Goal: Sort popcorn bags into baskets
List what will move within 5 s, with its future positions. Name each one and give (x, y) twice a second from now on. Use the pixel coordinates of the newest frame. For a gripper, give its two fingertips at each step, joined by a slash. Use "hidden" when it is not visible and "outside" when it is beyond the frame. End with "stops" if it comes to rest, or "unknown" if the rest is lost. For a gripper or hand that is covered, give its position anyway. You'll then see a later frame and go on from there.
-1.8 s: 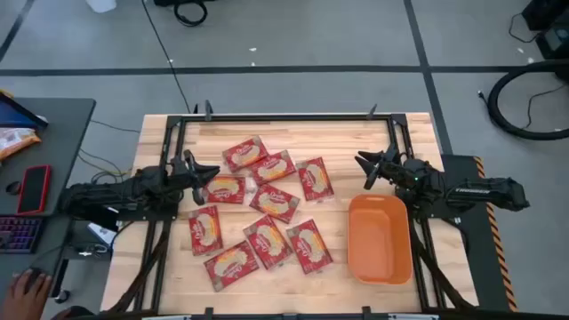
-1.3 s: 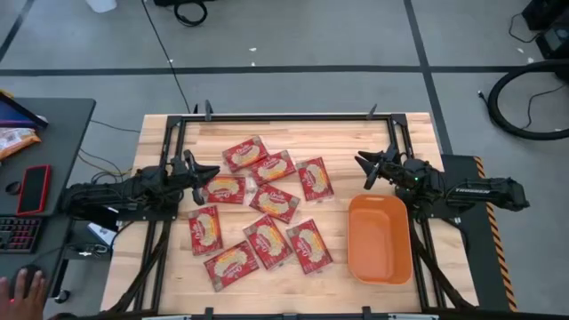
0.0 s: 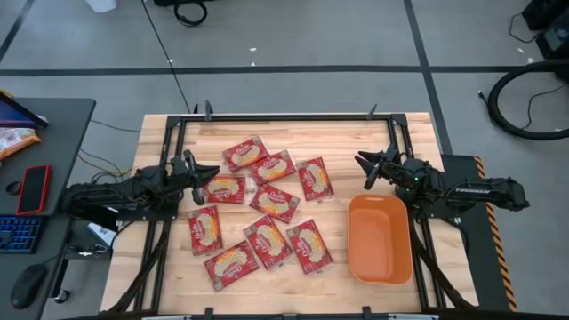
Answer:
robot's left gripper: (220, 167)/(220, 170) (217, 169)/(217, 172) (234, 175)/(234, 179) (243, 176)/(245, 183) (244, 161)/(248, 167) (246, 157)/(250, 167) (242, 157)/(245, 166) (238, 157)/(241, 166) (237, 161)/(238, 163) (237, 162)/(238, 162) (242, 158)/(242, 159)

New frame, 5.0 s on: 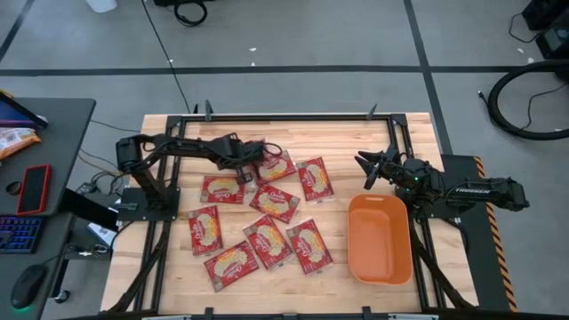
red popcorn bag: (248, 155) (274, 160) (301, 169) (324, 181) (341, 195) (355, 211) (360, 222) (371, 227) (378, 233) (365, 244) (365, 244)
robot's left gripper: (242, 158)/(242, 159) (258, 157)/(258, 157) (290, 169)/(290, 169) (307, 178)/(307, 178) (323, 191)/(323, 191) (336, 204)/(336, 204) (346, 211)/(346, 212) (362, 217)/(362, 218) (367, 218)/(365, 222) (347, 210)/(343, 216) (295, 185)/(293, 190)

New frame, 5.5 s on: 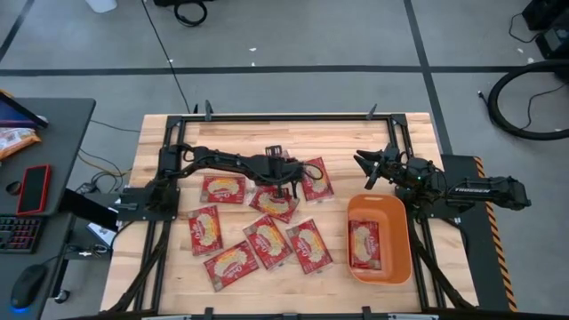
red popcorn bag: (272, 168) (272, 167) (272, 164) (276, 169) (293, 186) (333, 220) (370, 228) (373, 227) (373, 237) (375, 243) (375, 243)
red popcorn bag: (315, 180) (315, 180) (315, 180) (318, 181) (324, 184) stops
robot's left gripper: (282, 167)/(283, 174) (274, 168)/(277, 178) (270, 167)/(273, 177) (276, 174)/(276, 175) (294, 198)/(294, 198) (326, 219)/(326, 220) (352, 220)/(352, 221) (366, 222)/(365, 223) (360, 221)/(355, 228) (316, 205)/(313, 211) (262, 200)/(260, 207)

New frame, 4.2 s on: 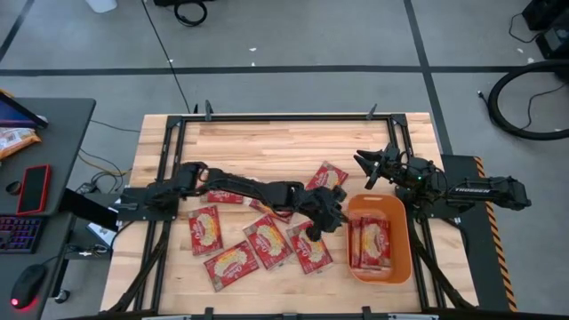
red popcorn bag: (224, 189) (224, 189) (224, 189) (224, 189) (224, 189) (242, 187) (259, 185) (276, 182) (308, 194) (340, 205) (372, 217)
robot's left gripper: (345, 218)/(341, 225) (288, 202)/(286, 208) (246, 199)/(245, 206) (224, 193)/(226, 206) (223, 195)/(224, 205) (222, 202)/(222, 203) (234, 192)/(234, 192) (270, 187)/(270, 187) (305, 200)/(305, 200) (341, 214)/(341, 214) (357, 211)/(357, 211)

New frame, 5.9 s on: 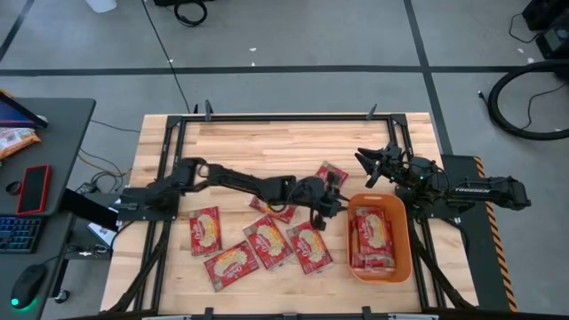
red popcorn bag: (325, 184) (325, 184) (325, 184) (325, 184) (325, 184) (325, 184) (325, 184) (325, 182) (324, 177) (323, 171) (321, 167)
robot's left gripper: (349, 200)/(347, 207) (311, 178)/(311, 182) (278, 162)/(278, 167) (261, 153)/(262, 157) (247, 153)/(248, 157) (227, 148)/(229, 152) (222, 147)/(224, 151) (224, 150)/(226, 154) stops
robot's right gripper: (355, 153)/(357, 148) (355, 152)/(358, 148) (355, 152)/(358, 148) (354, 152)/(357, 148) (357, 150)/(359, 145) (342, 153)/(344, 148) (322, 168)/(325, 159) (322, 183)/(325, 173) (326, 189)/(325, 179) (316, 170)/(322, 162) (299, 182)/(300, 170)

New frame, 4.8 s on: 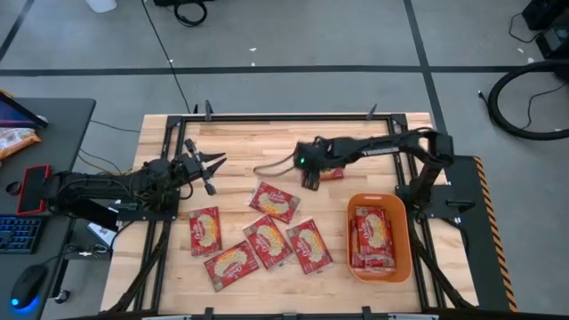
red popcorn bag: (323, 168) (320, 166) (320, 166) (320, 166) hidden hidden (349, 180) (365, 213) (386, 242) (386, 247) (381, 244)
robot's left gripper: (226, 154)/(228, 158) (226, 155)/(228, 159) (226, 155)/(228, 159) (227, 156)/(228, 160) (227, 156)/(228, 160) (226, 155)/(228, 159) (221, 146)/(223, 150) (216, 142)/(219, 146) stops
robot's right gripper: (305, 172)/(308, 162) (300, 183)/(301, 167) (301, 181)/(303, 168) (304, 179)/(304, 174) (311, 178)/(312, 178) (329, 174)/(329, 173) (342, 174)/(342, 174) (366, 201)/(367, 201) (385, 226)/(385, 226) (391, 228)/(391, 228) (370, 217)/(373, 216)

